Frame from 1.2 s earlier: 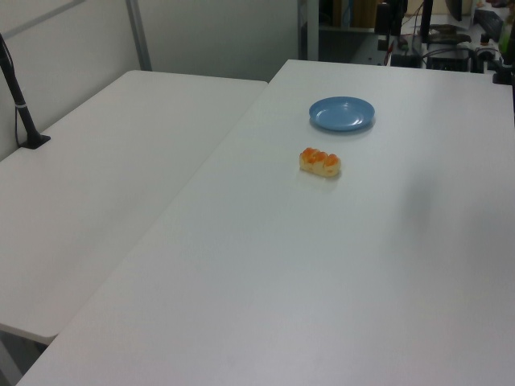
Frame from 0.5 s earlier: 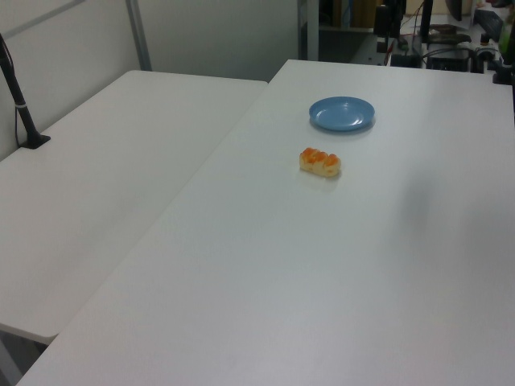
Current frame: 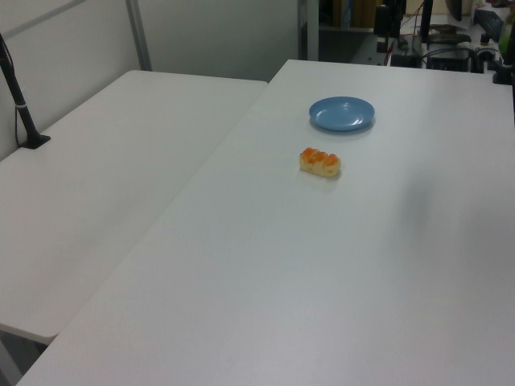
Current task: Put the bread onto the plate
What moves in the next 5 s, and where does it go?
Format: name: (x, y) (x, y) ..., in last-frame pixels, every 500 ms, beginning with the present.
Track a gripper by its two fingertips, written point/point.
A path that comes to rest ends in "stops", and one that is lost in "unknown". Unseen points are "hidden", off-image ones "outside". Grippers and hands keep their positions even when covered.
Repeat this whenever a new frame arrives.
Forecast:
bread roll: (320, 162) (320, 162) (320, 162) (320, 162) (320, 162) (320, 162) (320, 162) (320, 162) (319, 162) (323, 149) (344, 103)
gripper: (394, 38)/(382, 52) (394, 38)/(382, 52) (392, 39)/(381, 53) (392, 41)/(381, 56) (389, 53)/(378, 70) (355, 84)/(343, 100) (336, 122)/(319, 138) (330, 140)/(312, 156) (330, 153)/(314, 170) (320, 158)/(316, 161) (345, 105)/(342, 109)

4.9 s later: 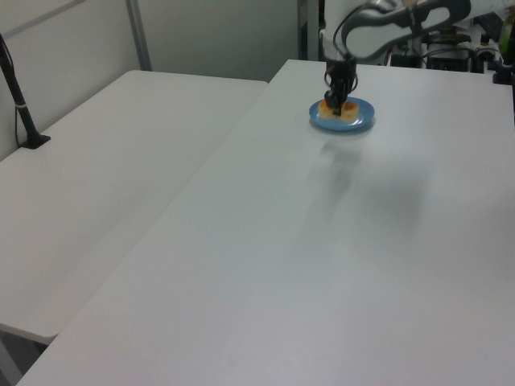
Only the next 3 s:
bread roll: (339, 109) (350, 93) (345, 99) (344, 107) (345, 113) stops
gripper: (340, 112)/(337, 116) (359, 88)/(357, 92) (345, 102)/(343, 105) (348, 104)/(342, 112) (352, 98)/(340, 114) (362, 56)/(345, 67) (393, 18)/(374, 29)

